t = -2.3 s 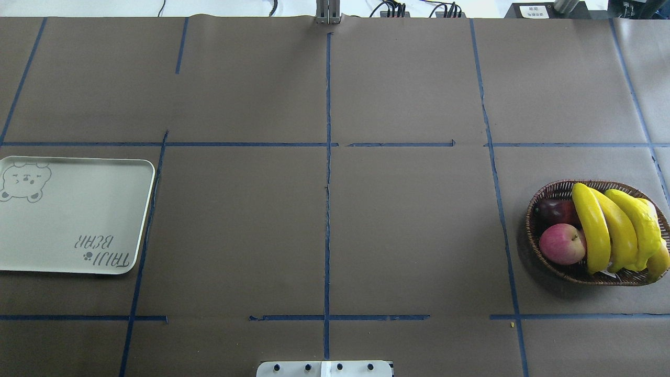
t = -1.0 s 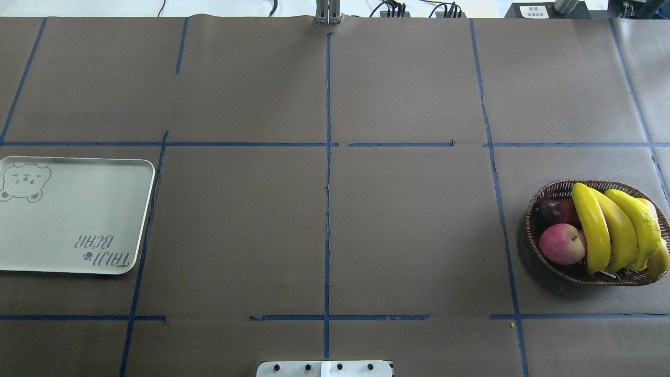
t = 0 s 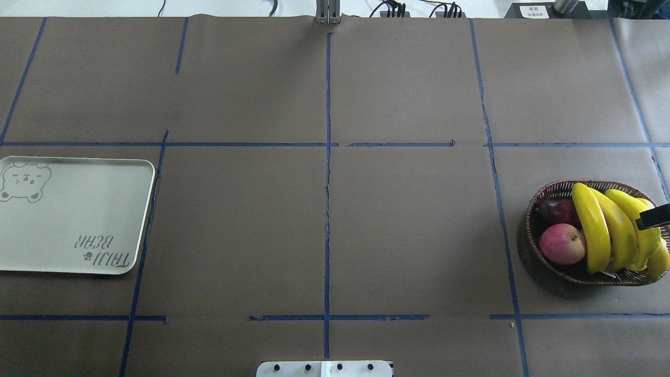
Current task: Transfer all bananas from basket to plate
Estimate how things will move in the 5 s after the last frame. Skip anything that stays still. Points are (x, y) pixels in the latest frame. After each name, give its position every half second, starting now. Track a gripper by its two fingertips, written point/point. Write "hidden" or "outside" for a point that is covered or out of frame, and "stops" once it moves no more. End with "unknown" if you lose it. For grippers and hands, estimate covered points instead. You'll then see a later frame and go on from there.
yellow banana: (640, 224) (641, 223) (640, 223) (645, 220) (644, 208) (616, 189) (588, 170) (545, 156) (488, 149) (437, 152) (390, 165)
robot's left gripper: outside outside outside outside outside outside outside outside (42, 154)/(71, 151) (147, 163)/(180, 150) (238, 178)/(271, 146)
robot's right gripper: (639, 225)/outside (636, 230)/outside (630, 228)/(664, 224) (633, 226)/(649, 224) (639, 212)/(656, 210) (639, 185)/(655, 183) (595, 167)/(608, 165) (526, 162)/(538, 161) (478, 155)/(490, 156) (420, 146)/(433, 148) (363, 151)/(377, 155)

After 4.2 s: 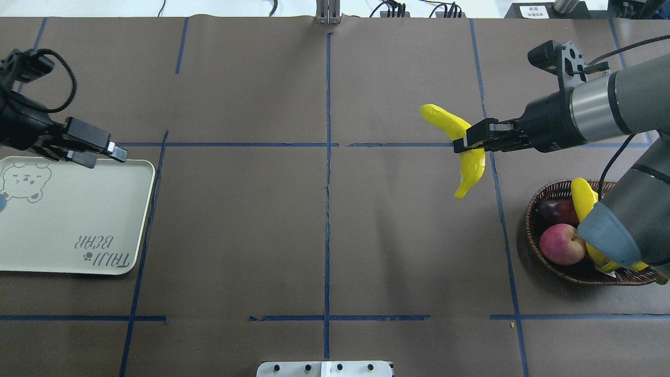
yellow banana: (463, 146) (416, 158) (368, 170) (328, 182) (320, 194) (312, 205) (308, 209) (309, 209) (309, 210) (287, 210) (216, 204)
robot's left gripper: (93, 162)/(122, 157) (192, 164)/(226, 141) (261, 182)/(293, 143) (273, 181)/(304, 138) (274, 182)/(304, 140) (282, 183)/(311, 142) (287, 190)/(316, 150) (291, 181)/(315, 148) (298, 173)/(309, 158) (283, 175)/(294, 160) (210, 169)/(221, 155)
robot's right gripper: (453, 148)/(466, 149) (391, 147)/(404, 151) (341, 162)/(355, 166) (318, 189)/(333, 192) (308, 205)/(323, 208) (301, 214)/(317, 216) (298, 216)/(314, 218) (298, 217)/(314, 219) (293, 215)/(314, 218) (297, 205)/(340, 212) (360, 179)/(402, 188)

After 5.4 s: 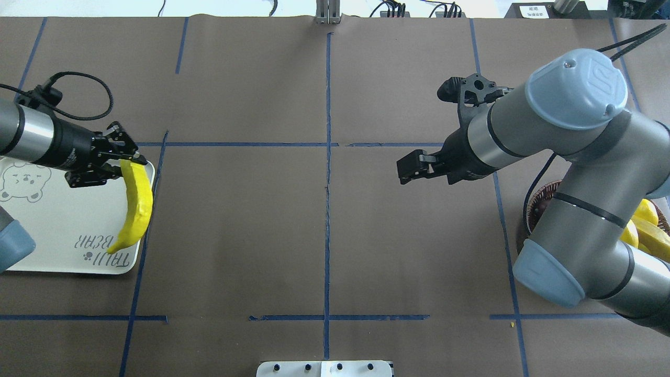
yellow banana: (135, 205) (71, 201) (46, 201) (30, 201) stops
robot's left gripper: (138, 174)/(150, 162) (69, 174)/(82, 164) (21, 168)/(35, 159) (14, 174)/(28, 164) outside/(29, 155) outside/(29, 145) outside/(27, 146) outside/(25, 148) outside/(24, 149) stops
robot's right gripper: (402, 180)/(445, 180) (471, 191)/(512, 181) (478, 194)/(518, 183) (478, 195)/(518, 183) (505, 200)/(547, 189) (539, 209)/(582, 197) (560, 217)/(605, 203) (570, 218)/(613, 205) (573, 219)/(600, 210) stops

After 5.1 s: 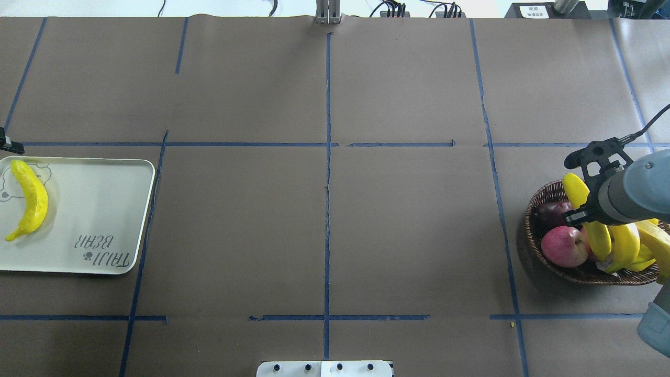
yellow banana: (587, 215) (557, 201) (527, 188) (476, 177) (416, 183) (362, 193) (321, 200) (299, 202) (293, 207) (288, 210) (288, 212)
robot's left gripper: outside/(22, 152) outside/(25, 149) (35, 156)/(61, 139) (104, 159)/(129, 138) (169, 157)/(193, 128) (222, 161)/(247, 127) (253, 168)/(281, 133) (269, 186)/(298, 152) (274, 191)/(303, 158) (279, 195)/(307, 163) (289, 189)/(301, 175)
robot's right gripper: (575, 217)/(597, 210) (571, 205)/(592, 200) (521, 186)/(542, 184) (464, 167)/(479, 171) (409, 175)/(422, 181) (355, 188)/(368, 193) (307, 195)/(322, 200) (291, 197)/(308, 201) (286, 201)/(302, 206) (279, 205)/(296, 209) (276, 204)/(301, 211)

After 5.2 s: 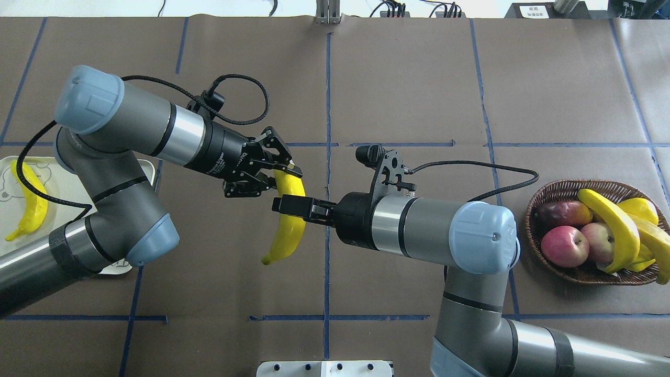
yellow banana: (289, 213) (266, 204) (207, 190) (117, 199) (67, 204) (57, 199) (55, 194) stops
robot's left gripper: (288, 188)/(299, 175) (268, 180)/(279, 168) (208, 158)/(217, 145) (111, 177)/(121, 166) (58, 183)/(68, 172) (30, 176)/(45, 160) (25, 157)/(50, 127) (81, 165)/(107, 140) (94, 175)/(121, 151) (97, 178)/(125, 155) (99, 179)/(126, 156)
robot's right gripper: (275, 204)/(308, 212) (289, 198)/(326, 208) (333, 188)/(371, 196) (384, 199)/(427, 198) (403, 203)/(448, 198) (405, 203)/(450, 198) (440, 203)/(485, 194) (523, 216)/(567, 199) (573, 230)/(614, 211) (592, 233)/(632, 224) (601, 236)/(642, 232)

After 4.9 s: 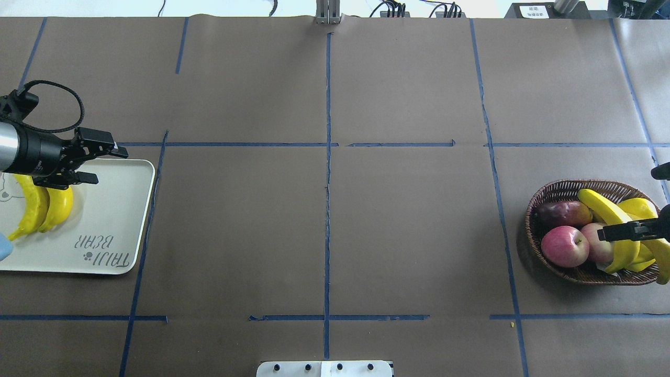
yellow banana: (618, 228) (618, 228) (611, 228) (600, 221) (565, 201) (485, 175) (390, 176) (328, 182) (313, 191) stops
robot's left gripper: (98, 179)/(126, 156) (101, 182)/(128, 158) (101, 183)/(129, 160) (102, 182)/(130, 159) (133, 183)/(161, 161) (185, 179)/(213, 159) (240, 182)/(267, 155) (276, 181)/(303, 149) (287, 180)/(313, 146) (302, 174)/(318, 153) (305, 170)/(313, 158)
robot's right gripper: (599, 235)/(640, 231) (603, 238)/(640, 235) (599, 237)/(619, 236) (594, 233)/(609, 231) (556, 211)/(569, 208) (476, 183)/(488, 181) (380, 186)/(394, 185) (316, 192)/(331, 191) (302, 199)/(317, 198) (299, 200)/(318, 199) (291, 202)/(329, 200)

